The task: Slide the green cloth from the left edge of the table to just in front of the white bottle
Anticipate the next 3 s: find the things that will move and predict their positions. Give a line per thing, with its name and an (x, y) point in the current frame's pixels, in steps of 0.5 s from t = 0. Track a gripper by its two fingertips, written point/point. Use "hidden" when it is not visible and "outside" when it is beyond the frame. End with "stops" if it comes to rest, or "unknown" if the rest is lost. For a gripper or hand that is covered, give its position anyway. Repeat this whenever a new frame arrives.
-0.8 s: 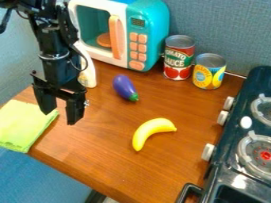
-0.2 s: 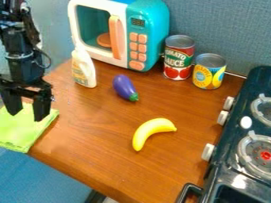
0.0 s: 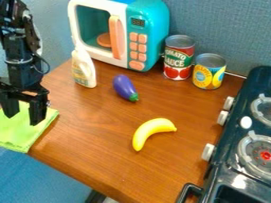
green cloth: (19, 125) (20, 123) (25, 118) (48, 107) (57, 104) (57, 102) (57, 101)
black robot gripper: (12, 117)/(36, 125) (12, 120)/(34, 130) (17, 117)/(39, 123) (42, 106)/(62, 111) (52, 103)/(72, 108) (47, 93)/(69, 99) (44, 88)/(66, 94)

